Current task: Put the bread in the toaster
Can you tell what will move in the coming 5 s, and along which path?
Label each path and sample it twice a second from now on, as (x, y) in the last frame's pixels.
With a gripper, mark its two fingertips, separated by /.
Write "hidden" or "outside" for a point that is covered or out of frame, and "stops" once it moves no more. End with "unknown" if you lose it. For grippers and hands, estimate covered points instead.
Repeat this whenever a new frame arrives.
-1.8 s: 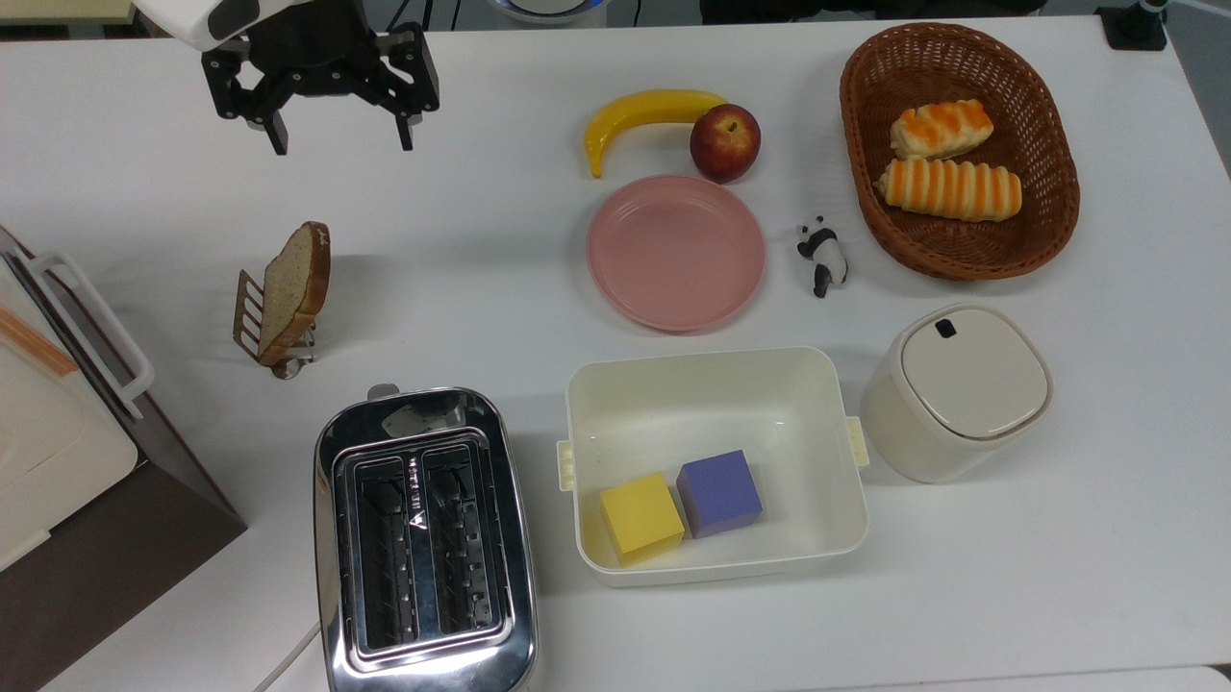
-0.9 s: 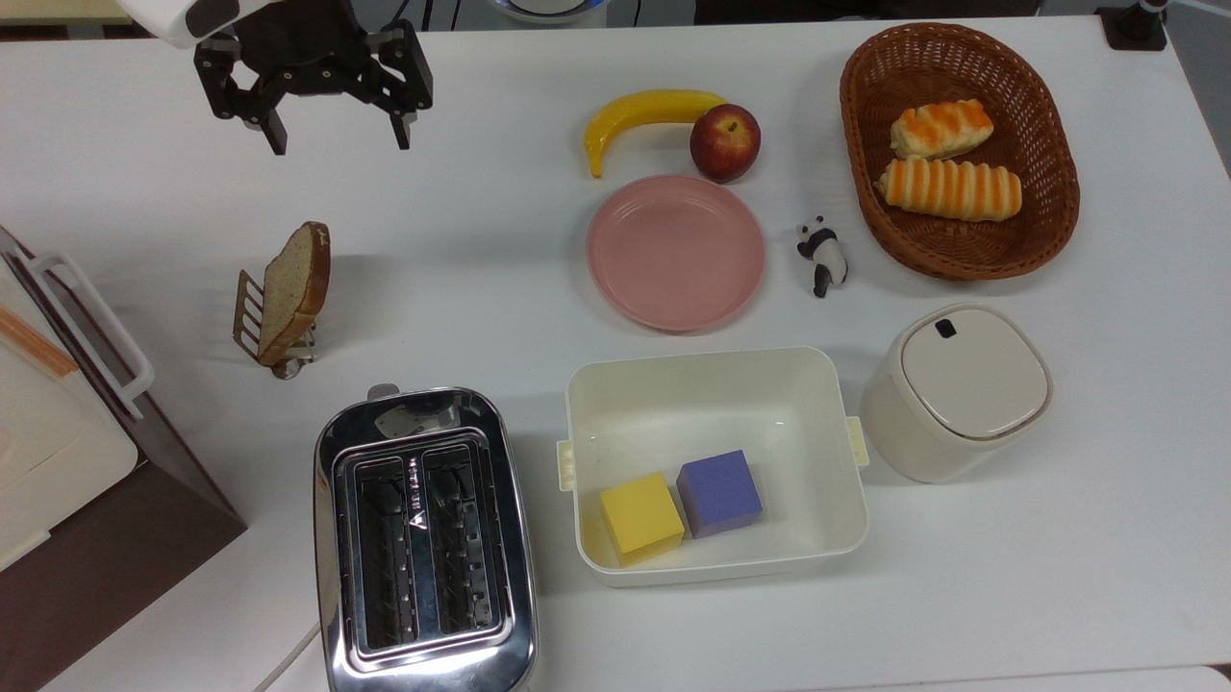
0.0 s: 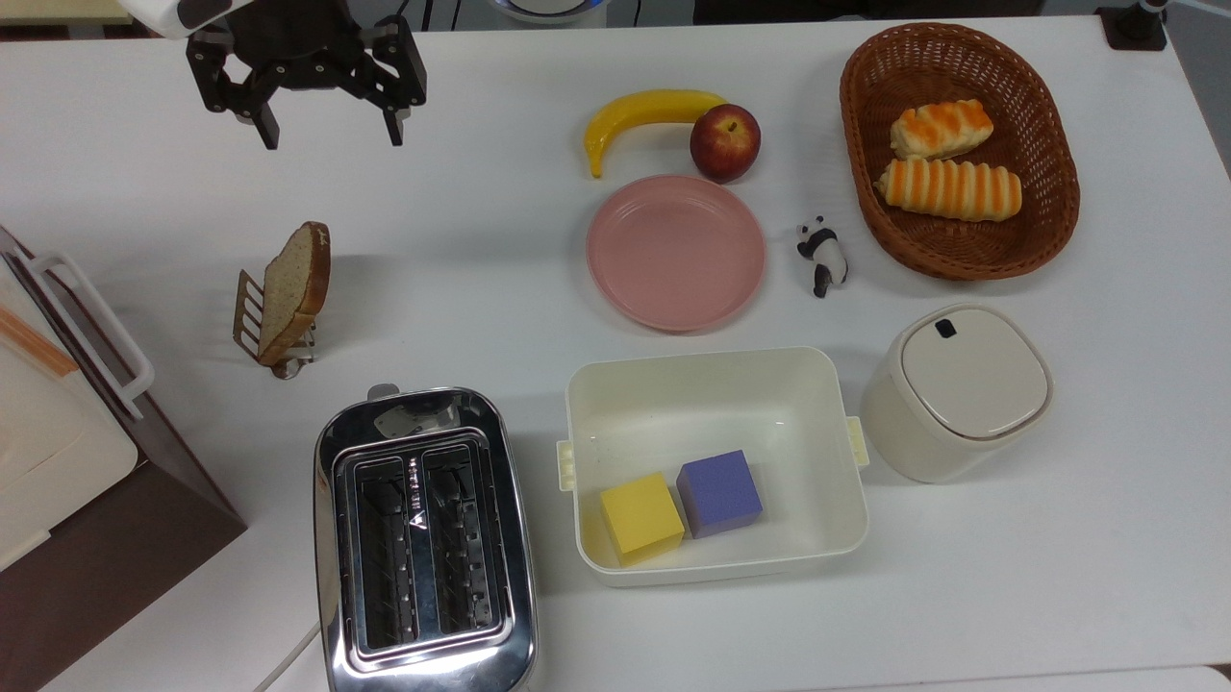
gripper: (279, 140)/(392, 137) (278, 138)/(392, 137) (269, 128)/(382, 128) (258, 123)/(369, 127) (240, 165)/(342, 172) (258, 231)/(352, 235) (269, 247)/(335, 249) (279, 245)/(316, 246) (261, 229)/(285, 231) (256, 228)/(290, 230) (230, 226)/(327, 230)

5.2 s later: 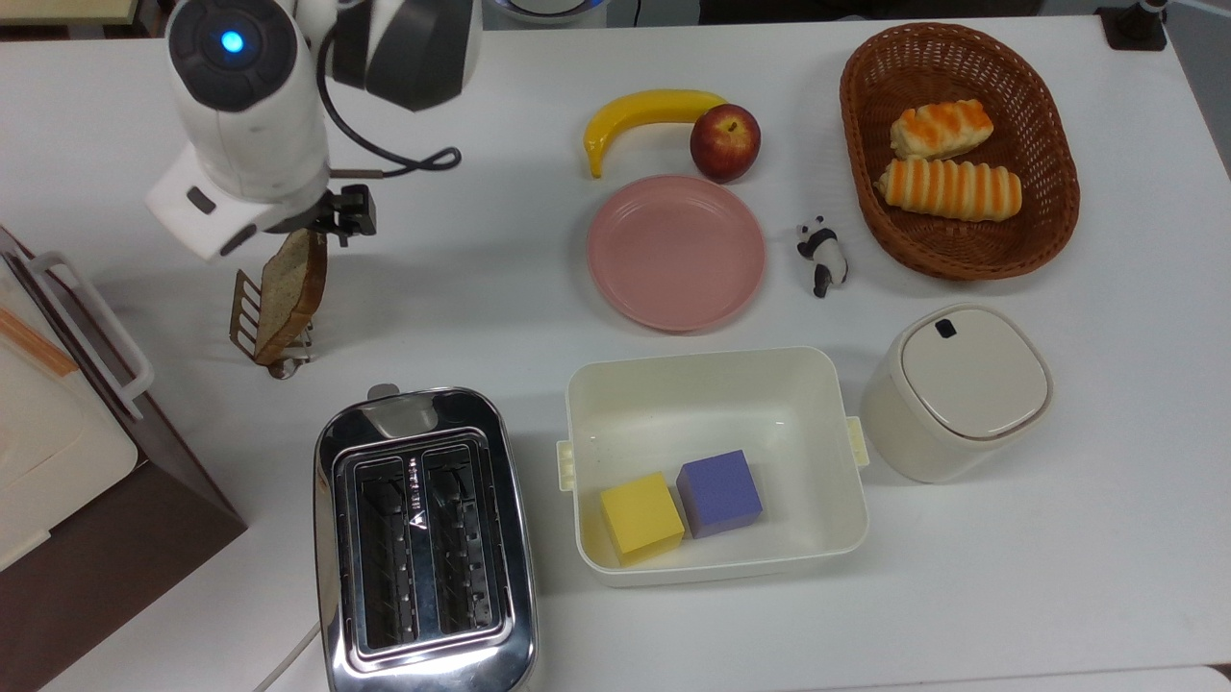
slice of bread: (290, 294) (290, 294) (285, 296) (263, 296) (260, 318) (262, 391) (304, 433) (353, 456) (362, 461) (368, 491) (370, 542)
gripper: (245, 234)/(340, 237) (268, 253)/(338, 255) (292, 257)/(305, 257) (266, 241)/(277, 241) (257, 254)/(269, 255) (263, 318)/(276, 318) (307, 353)/(321, 353) (351, 379)/(364, 378) (363, 389)/(376, 389) (349, 390)/(394, 387) (341, 386)/(390, 384)

